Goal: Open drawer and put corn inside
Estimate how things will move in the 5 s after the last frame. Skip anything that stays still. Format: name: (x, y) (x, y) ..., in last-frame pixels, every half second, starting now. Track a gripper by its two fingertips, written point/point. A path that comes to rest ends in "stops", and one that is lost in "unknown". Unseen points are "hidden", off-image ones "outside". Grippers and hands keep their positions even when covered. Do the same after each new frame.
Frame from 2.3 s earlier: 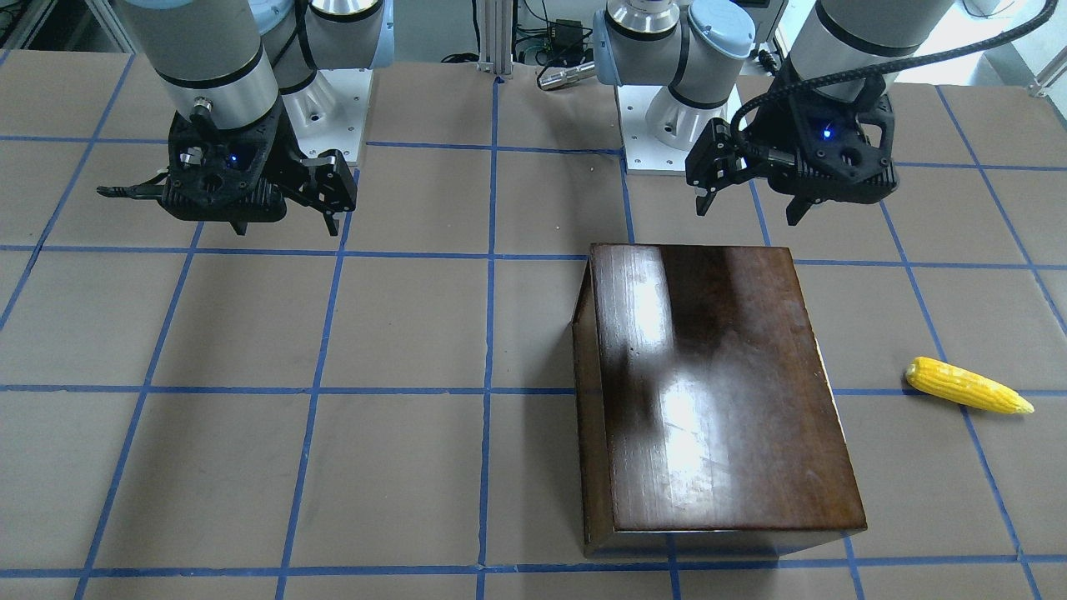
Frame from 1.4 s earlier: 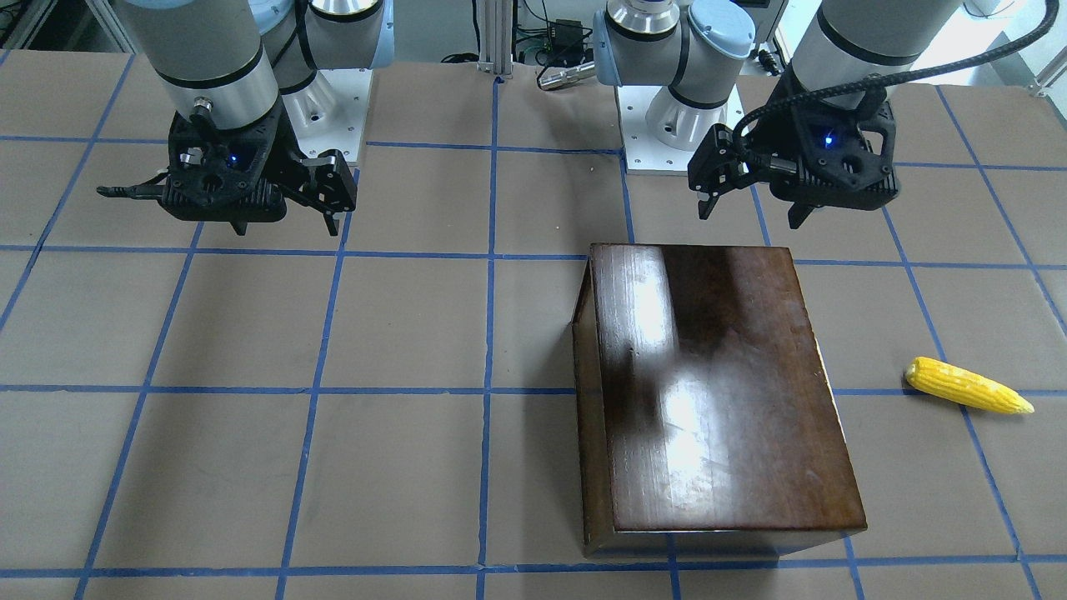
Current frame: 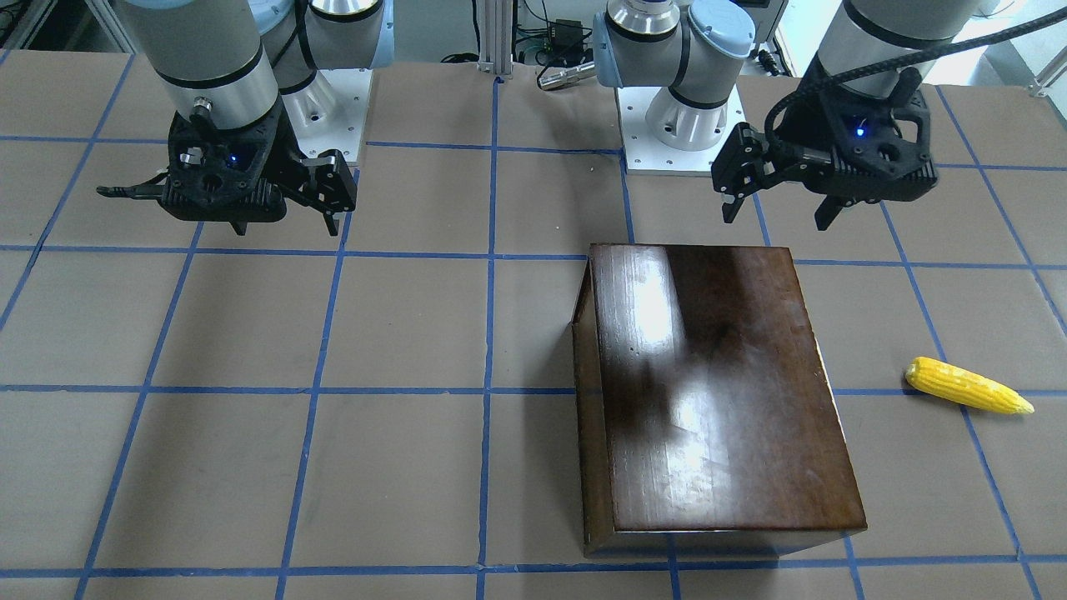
robot's left gripper: (814, 227)/(730, 219) (900, 247)/(819, 236) (914, 275)/(840, 257) (884, 303)/(817, 281) (910, 329)/(844, 305) (909, 371)/(845, 351) (896, 382)/(835, 362) (884, 388)/(826, 370) (883, 389)/(826, 374) (877, 390)/(822, 377) (869, 394)/(815, 381)

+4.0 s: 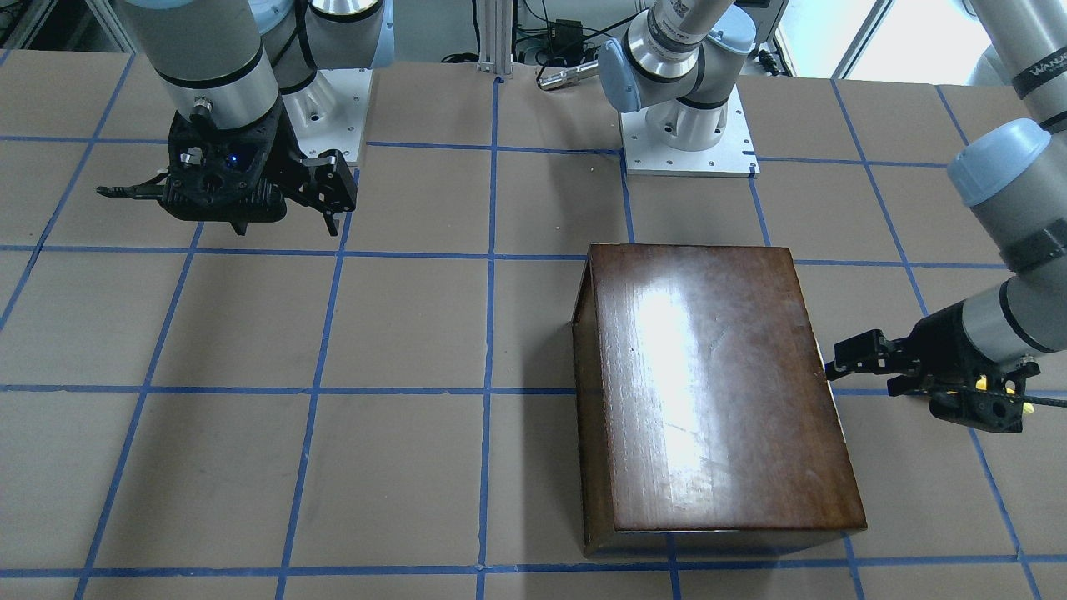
wooden drawer: hidden hidden hidden hidden hidden hidden (836, 394) (857, 397) stops
robot's left gripper: (883, 389)/(826, 374) (878, 390)/(822, 377) (869, 394)/(815, 381) (867, 396)/(814, 382) (866, 397)/(813, 383) (878, 397)/(825, 384) (898, 395)/(846, 384) (929, 389)/(878, 378) (950, 382)/(901, 372) (970, 380)/(920, 370) (1013, 363)/(955, 341)

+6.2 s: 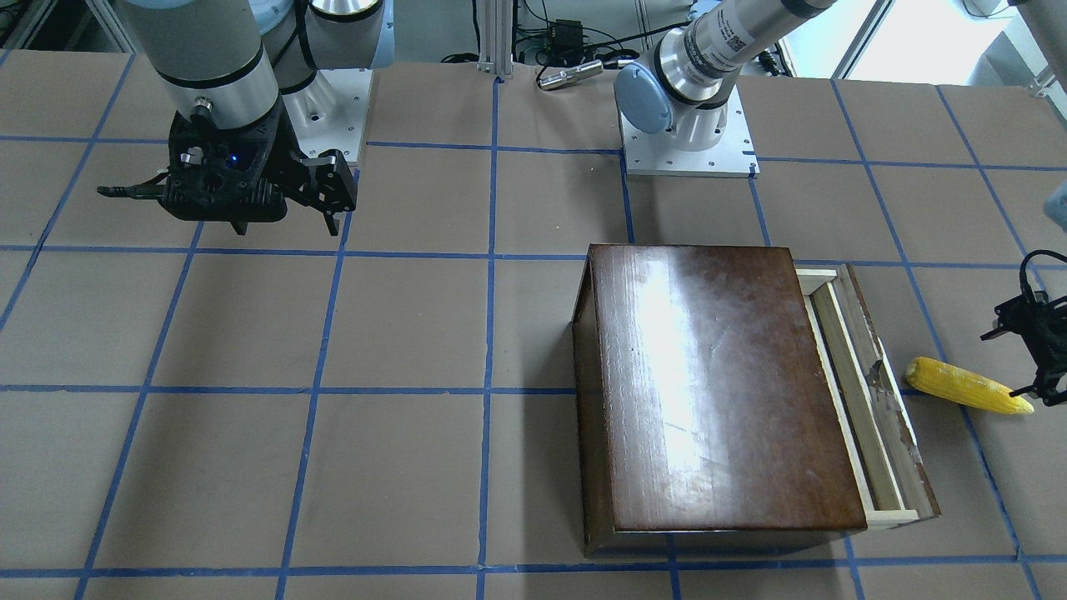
yellow corn cob: (967, 387) (967, 387) (966, 386) (965, 384) (964, 384) (969, 385) (1000, 389) (1006, 381) (998, 368) (979, 354) (949, 343)
robot's left gripper: (1014, 393)/(985, 338) (993, 404)/(970, 350) (976, 407)/(958, 353) (961, 403)/(950, 365) (959, 401)/(952, 380) (967, 399)/(961, 382) (1001, 399)/(992, 384) (1029, 392)/(1015, 376) (1010, 368)/(990, 354) (971, 348)/(949, 338) (948, 335)/(926, 331)

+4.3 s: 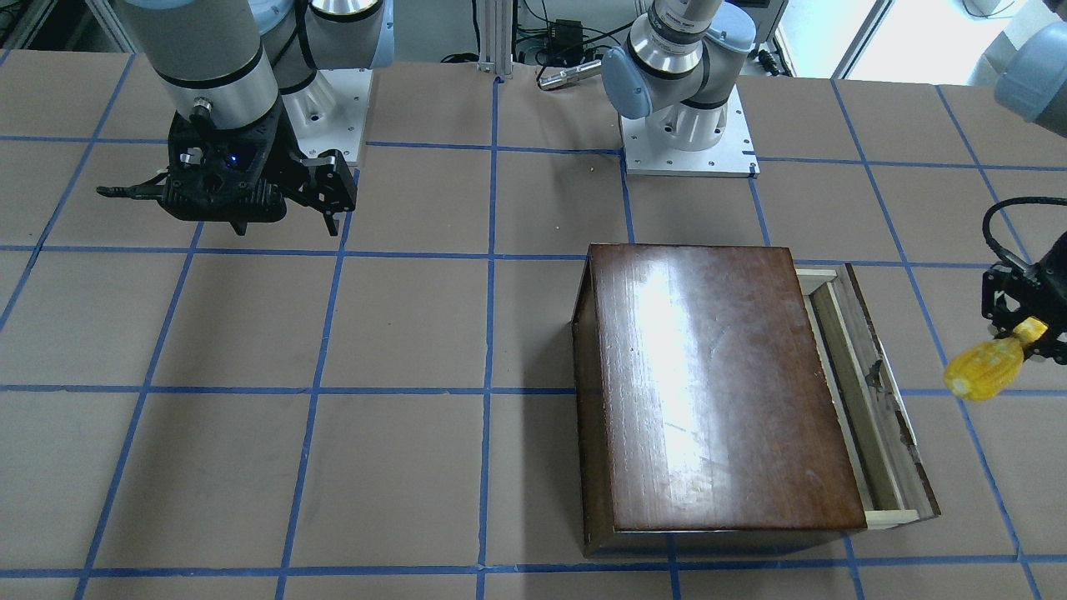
yellow corn cob: (994, 362) (962, 345) (935, 343) (909, 343) (887, 343) hidden hidden hidden (838, 382) (840, 388) (843, 394)
robot's left gripper: (985, 356)/(963, 344) (963, 338)/(940, 331) (929, 338)/(907, 336) (892, 344)/(873, 344) (881, 346)/(860, 347) (902, 345)/(844, 345) (912, 341)/(848, 341) (932, 327)/(861, 326) (895, 295)/(812, 292) (790, 263)/(702, 253) (775, 242)/(689, 231)

